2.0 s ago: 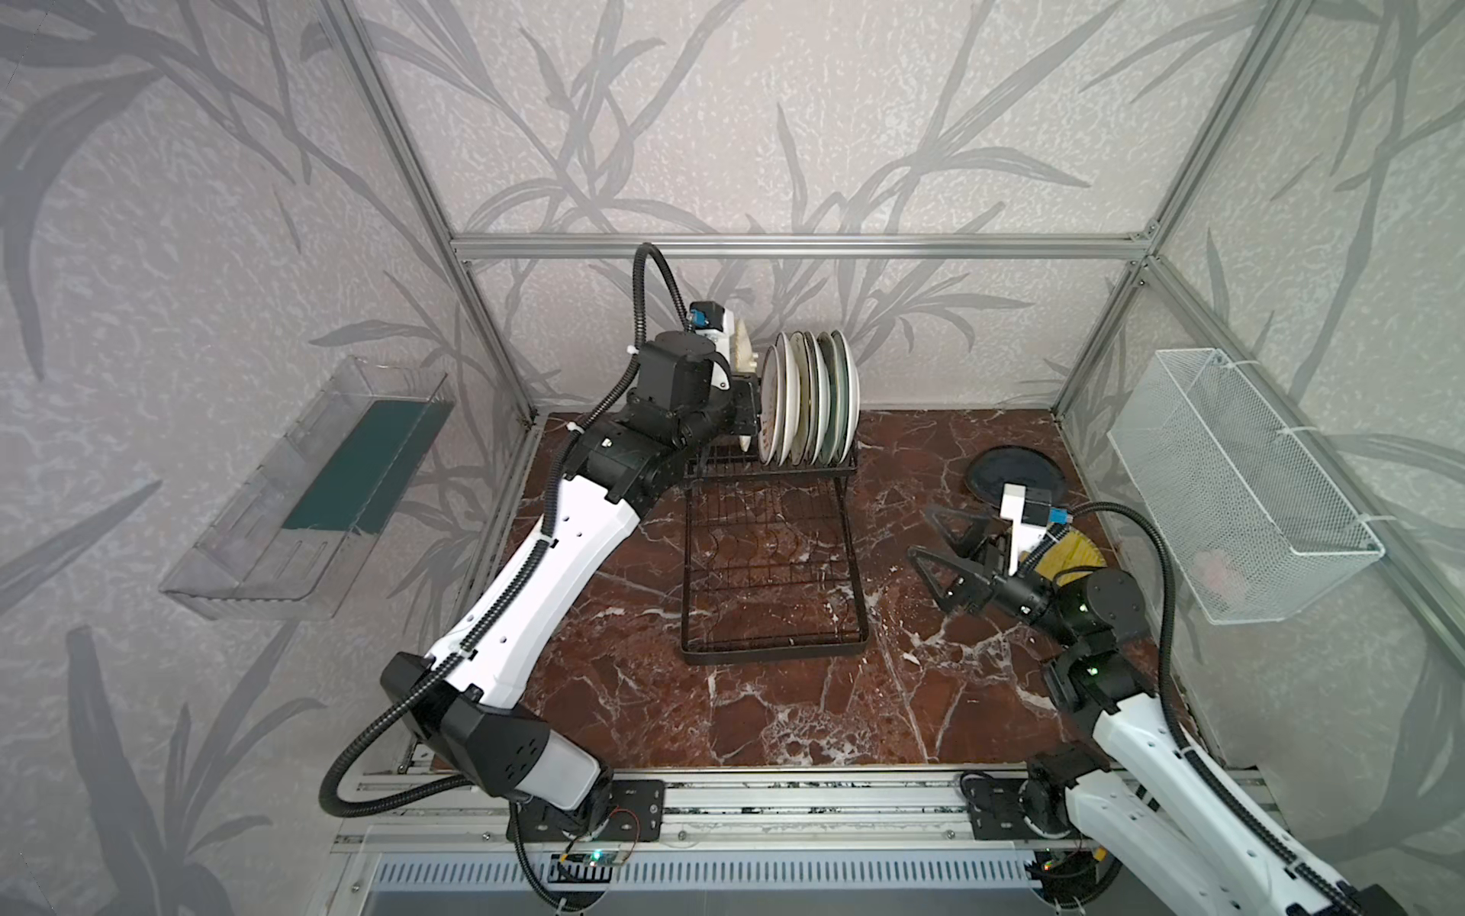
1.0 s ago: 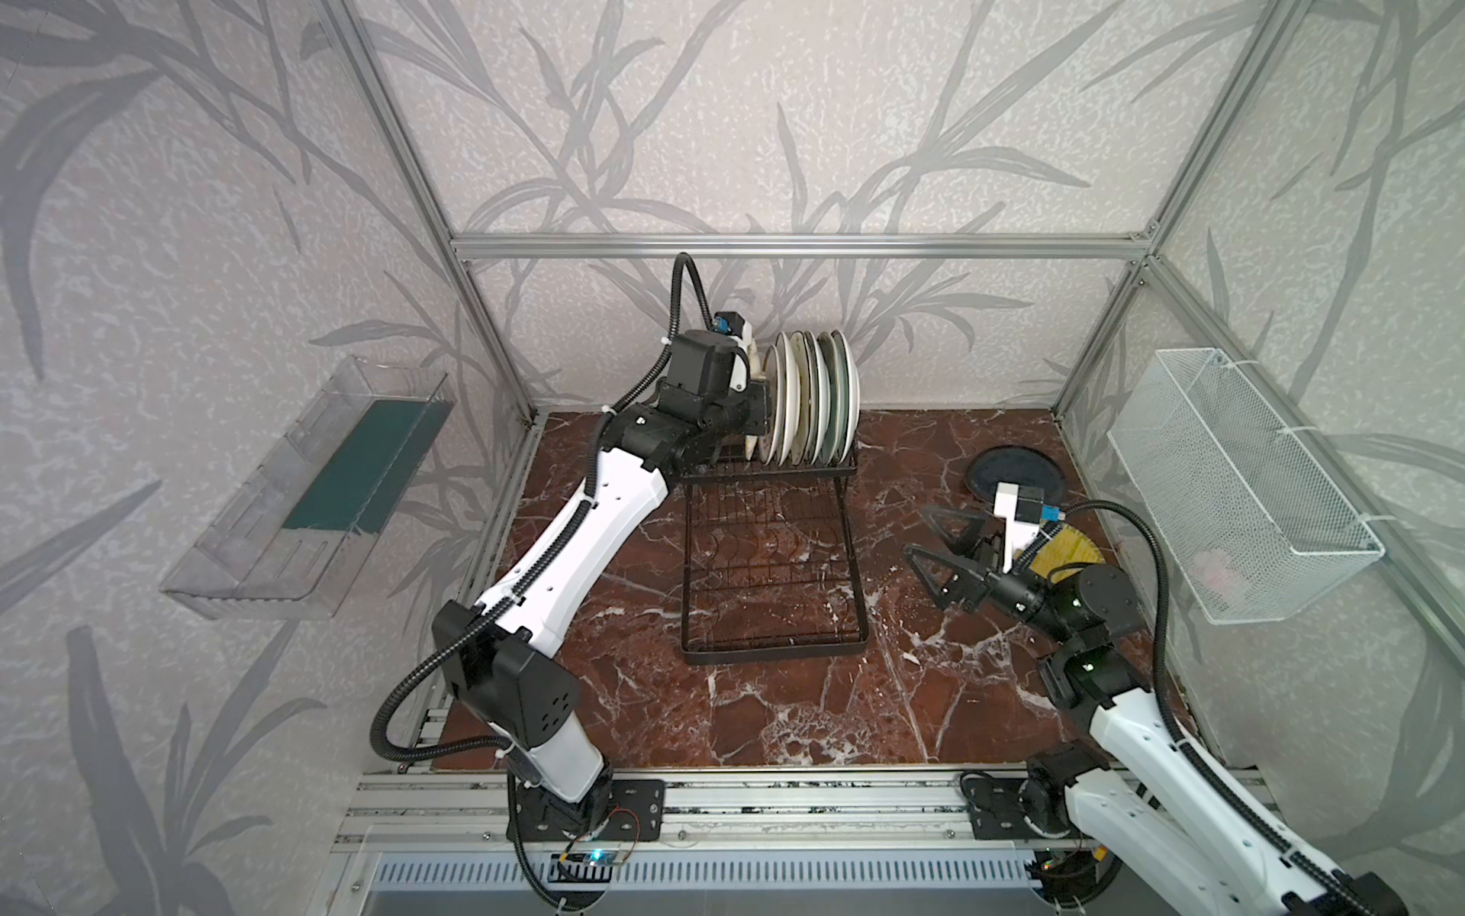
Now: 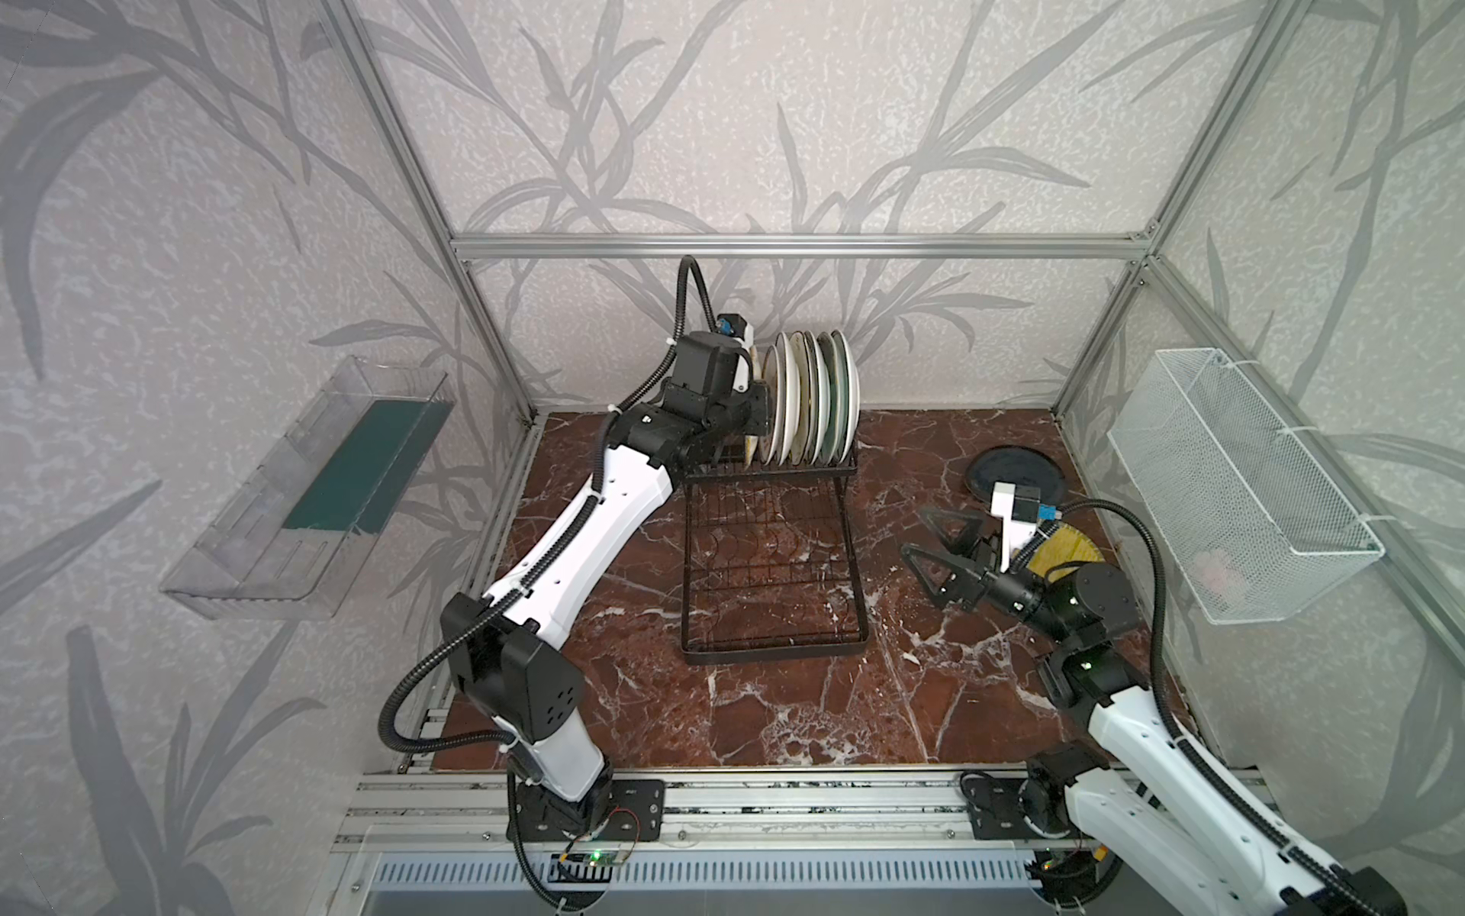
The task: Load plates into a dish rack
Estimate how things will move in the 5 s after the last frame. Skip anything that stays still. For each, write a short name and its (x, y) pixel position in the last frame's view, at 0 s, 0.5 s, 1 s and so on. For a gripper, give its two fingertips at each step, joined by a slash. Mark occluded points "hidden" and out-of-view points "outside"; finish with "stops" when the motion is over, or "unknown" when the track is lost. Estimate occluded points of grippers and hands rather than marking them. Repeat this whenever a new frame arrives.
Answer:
robot's left gripper: (760, 393)/(768, 393) (756, 392)/(773, 392) (743, 368)/(768, 368) (691, 442)/(748, 457) (739, 561)/(773, 588) (742, 558)/(773, 576) (735, 557)/(769, 571) stops
robot's right gripper: (901, 547)/(917, 513) (901, 547)/(917, 513) (901, 547)/(917, 513) (901, 541)/(921, 512) (951, 526)/(981, 537) (1064, 560)/(1080, 610) (1076, 580)/(1081, 623) (1076, 574)/(1075, 594) (1073, 575)/(1071, 584) (1070, 582)/(1070, 584) (1070, 587)/(1069, 589)

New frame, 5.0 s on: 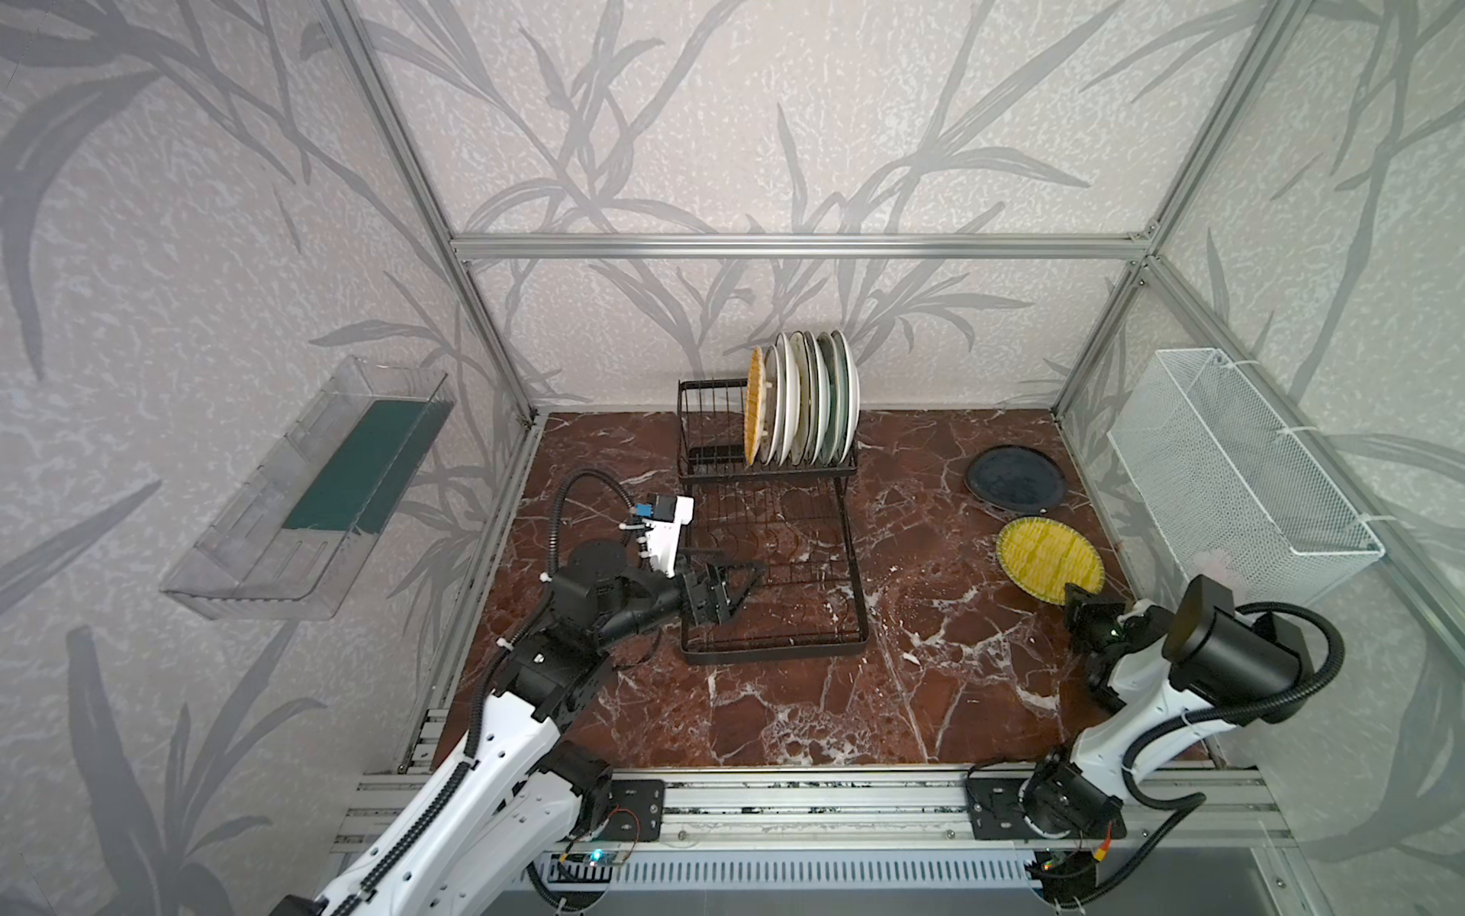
yellow plate: (1051, 561) (1032, 556) (1007, 537) (977, 528) (953, 532) (931, 541) (929, 546) (926, 554) (906, 567) (854, 523) (793, 458)
robot's left gripper: (729, 554)/(764, 567) (728, 553)/(764, 566) (723, 550)/(761, 560) (751, 561)/(796, 579) (863, 563)/(898, 624) (920, 565)/(931, 604) (938, 572)/(945, 597) (943, 581)/(944, 584) (926, 595)/(927, 598) (845, 586)/(847, 588) (751, 453)/(753, 454)
robot's right gripper: (1070, 586)/(1070, 588) (1062, 592)/(1062, 595) (1038, 557)/(1038, 559) (1012, 536)/(1013, 538) (985, 538)/(986, 540) (962, 546)/(963, 549) (959, 549)/(960, 551) (959, 556)/(961, 558) (935, 499)/(965, 539) (953, 489)/(970, 521) (917, 492)/(936, 492)

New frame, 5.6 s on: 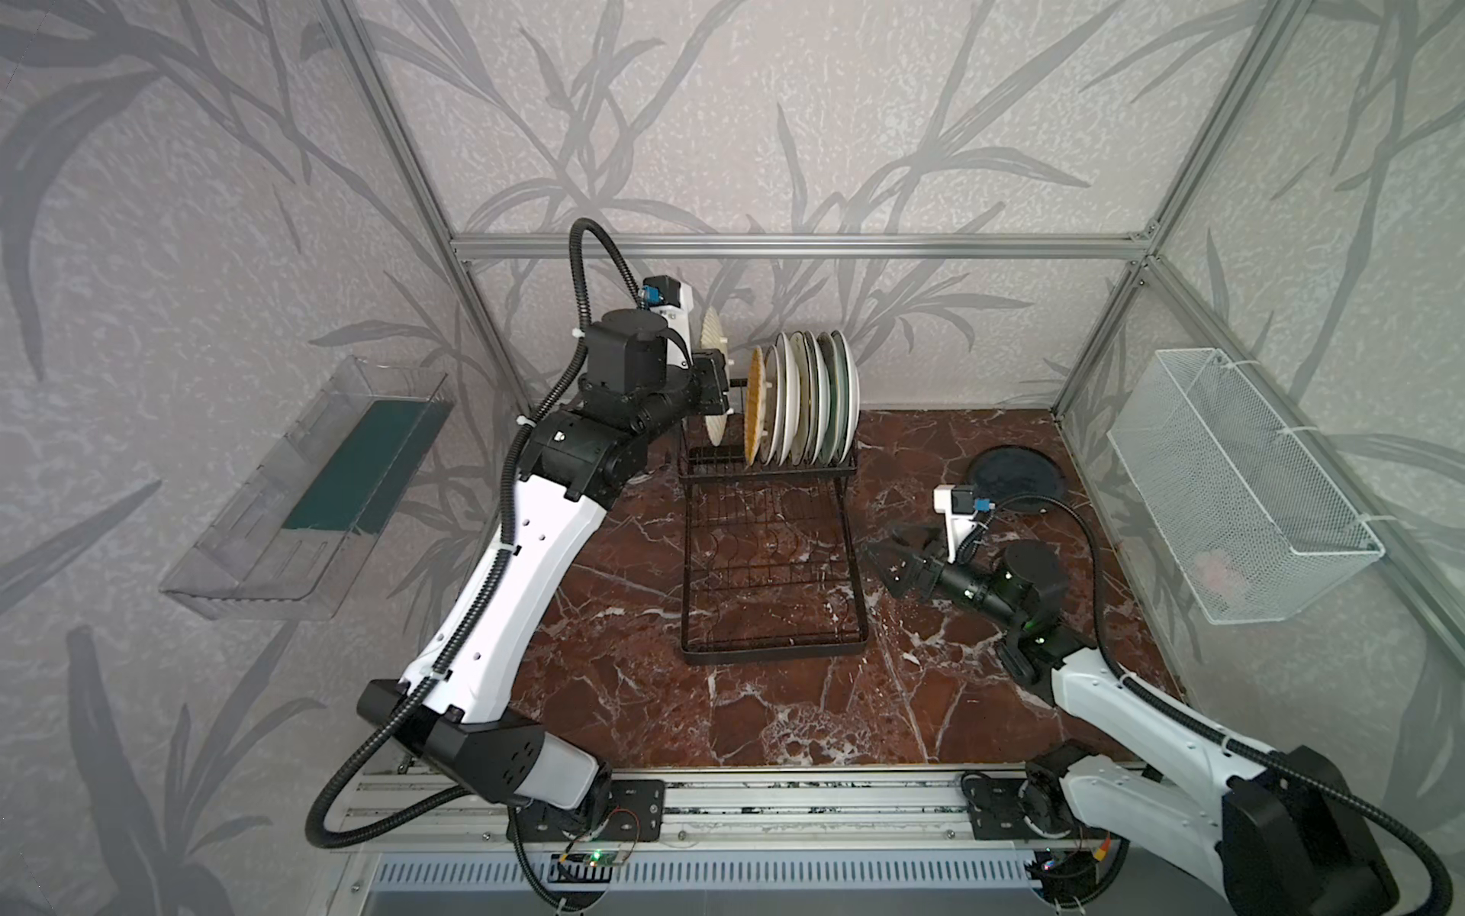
yellow plate: (714, 376) (723, 386) (732, 396) stops
robot's left gripper: (728, 358)/(730, 358) (739, 368)/(741, 368) (742, 375)/(744, 375) (743, 386)/(745, 386) (745, 387)/(749, 387) (738, 385)/(752, 384) (731, 377)/(754, 376) (689, 395)/(735, 393) (707, 537)/(748, 559) (728, 556)/(761, 572) (727, 556)/(758, 575)
robot's right gripper: (862, 547)/(883, 528) (852, 550)/(870, 529) (852, 550)/(870, 529) (850, 550)/(868, 531) (850, 550)/(868, 531) (848, 552)/(866, 533) (848, 552)/(866, 533) (852, 552)/(873, 534) (933, 513)/(963, 528) (1008, 516)/(1028, 558) (1032, 496)/(1042, 533)

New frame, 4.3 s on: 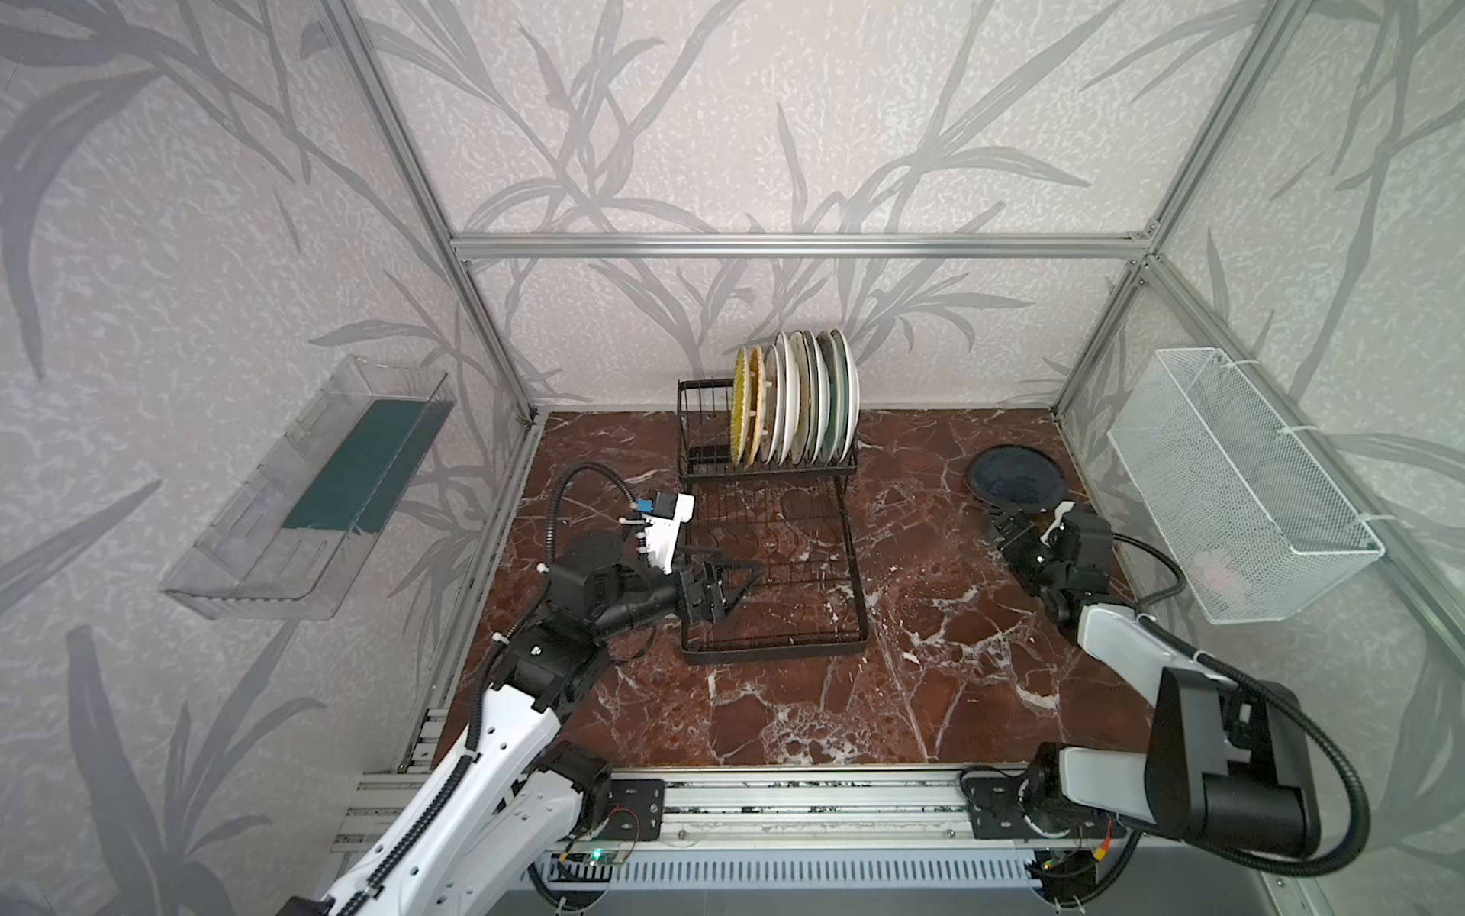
dark blue plate: (1014, 479) (1014, 479) (1014, 479) (1013, 475) (1009, 473) (1001, 483) (983, 504) (974, 521) (973, 518) (961, 522) (957, 513)
robot's left gripper: (728, 555)/(762, 570) (727, 556)/(758, 575) (727, 557)/(759, 575) (724, 555)/(756, 574) (719, 552)/(751, 573) (711, 550)/(746, 570) (706, 549)/(743, 565) (755, 563)/(798, 590) (805, 576)/(850, 621) (896, 585)/(914, 651) (950, 571)/(951, 609)
robot's right gripper: (987, 514)/(1014, 551) (1026, 503)/(1039, 543) (1036, 487)/(1042, 516) (1036, 491)/(1038, 508) (1033, 499)/(1033, 501) (1021, 512)/(1021, 513) (1007, 533)/(1007, 534) (1002, 553)/(1002, 555) (1003, 548)/(1003, 550) (993, 553)/(993, 554) (991, 544)/(991, 546)

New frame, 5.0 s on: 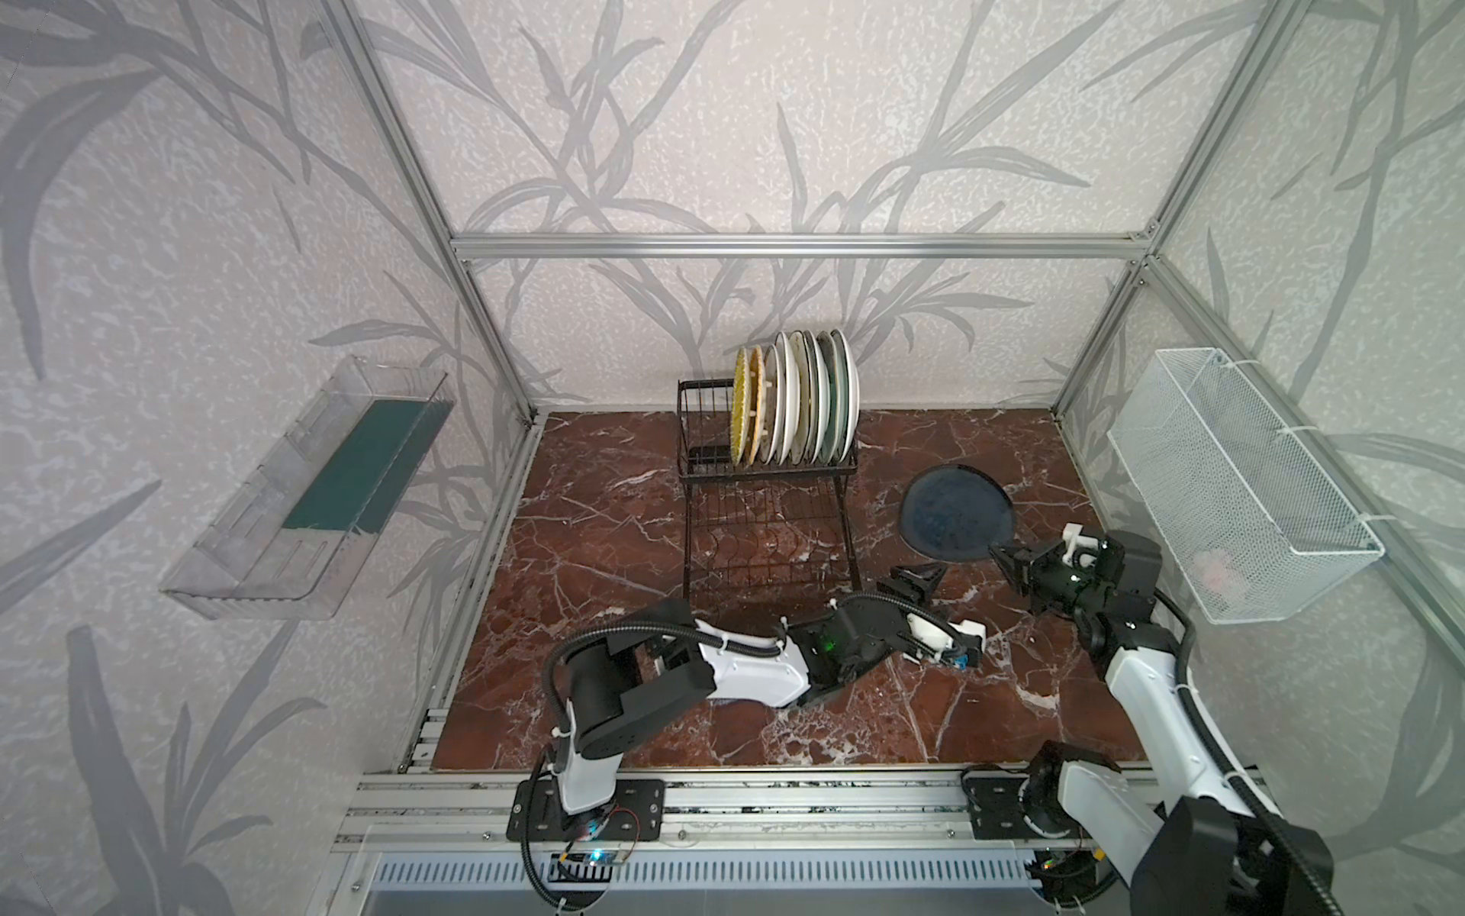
dark blue plate: (957, 513) (946, 521) (944, 520) (945, 515) (932, 523) (918, 526) (848, 502) (770, 445) (692, 388) (706, 384) (718, 391)
robot's left gripper: (950, 571)/(951, 609) (961, 554)/(959, 579) (948, 536)/(947, 553) (948, 538)/(947, 542) (934, 548)/(933, 552) (930, 560)/(931, 566) (850, 525)/(857, 533) (739, 392)/(748, 394) (696, 351)/(704, 350) (715, 371)/(722, 370) (723, 376)/(729, 375)
robot's right gripper: (991, 544)/(991, 546) (979, 554)/(980, 555) (981, 550)/(982, 551) (982, 548)/(983, 549) (979, 502)/(991, 535) (987, 471)/(1005, 505) (969, 472)/(993, 492) (892, 516)/(923, 511) (878, 547)/(909, 537) (860, 561)/(891, 549) (859, 565)/(890, 554)

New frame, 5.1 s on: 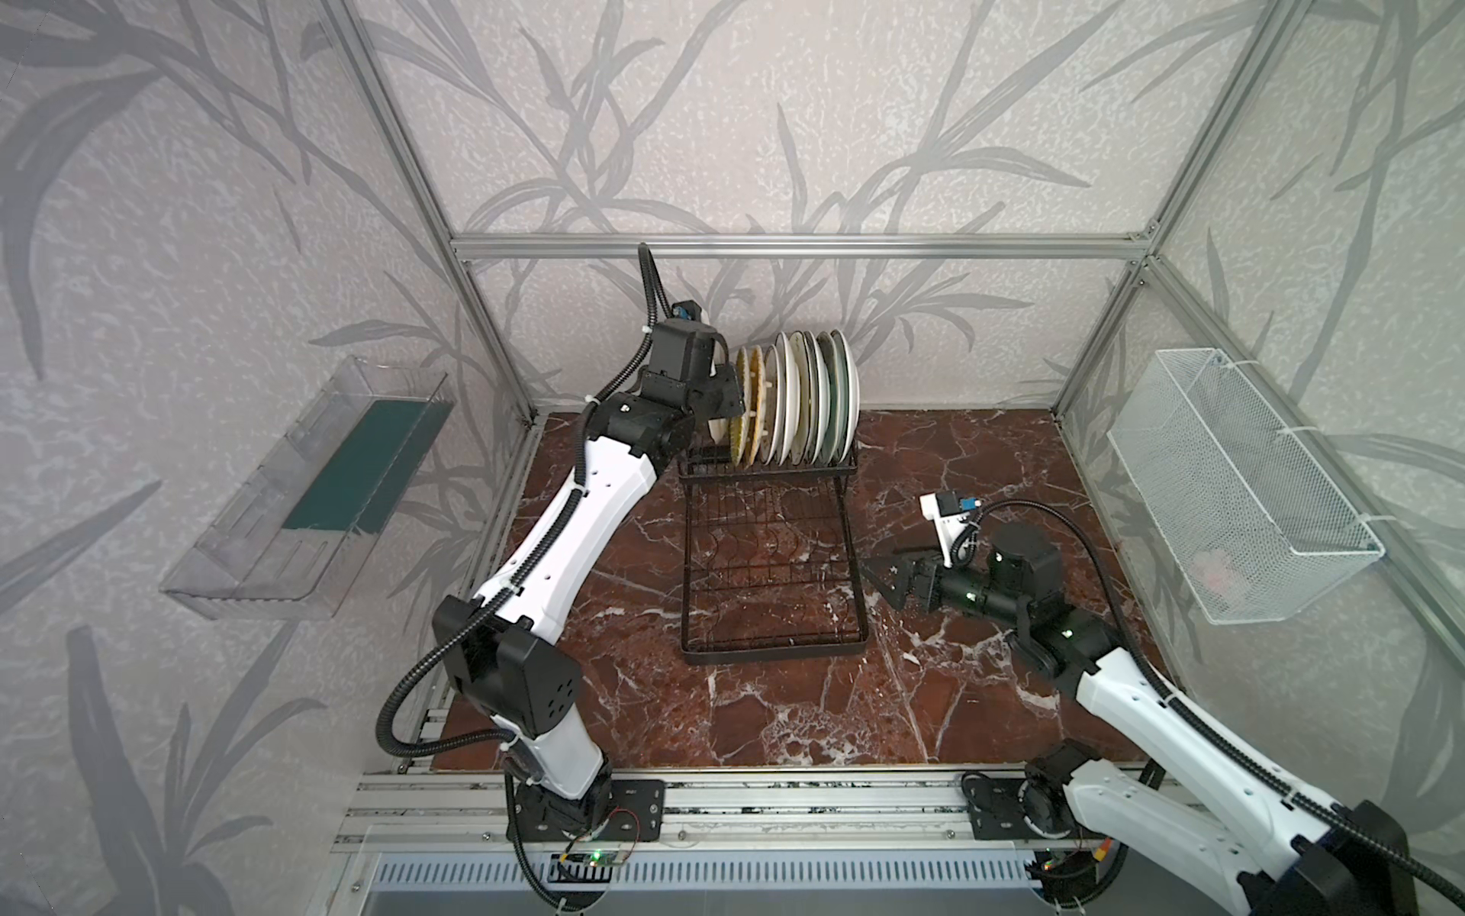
orange plate: (753, 405) (754, 404) (755, 403) (755, 403) (755, 403) (755, 403) (755, 403) (755, 403) (757, 401) (788, 400) (815, 398)
yellow plate: (739, 405) (739, 404) (739, 403) (739, 403) (739, 403) (739, 403) (739, 403) (739, 403) (741, 403) (772, 401) (799, 398)
dark blue plate: (719, 392) (719, 394) (720, 399) (720, 406) (719, 408) (719, 408) (719, 408) (719, 408) (722, 408) (752, 404) (778, 401)
black wire dish rack: (771, 527) (771, 527) (771, 526) (769, 524) (769, 524) (769, 524) (769, 524) (769, 524) (774, 524) (798, 521) (817, 518)
robot's left gripper: (723, 377)/(730, 376) (723, 381)/(729, 380) (725, 386)/(731, 386) (725, 397)/(731, 396) (711, 371)/(736, 367) (656, 416)/(700, 408) (637, 559)/(681, 549) (677, 576)/(704, 570) (697, 576)/(697, 576) (716, 572)/(716, 572) (736, 564)/(736, 564)
robot's right gripper: (859, 565)/(890, 553) (857, 567)/(888, 556) (856, 568)/(887, 559) (855, 568)/(886, 559) (860, 571)/(896, 564) (862, 567)/(905, 561) (838, 574)/(877, 566) (848, 572)/(862, 570) (856, 567)/(858, 567) (877, 567)/(877, 567) (891, 570)/(904, 571)

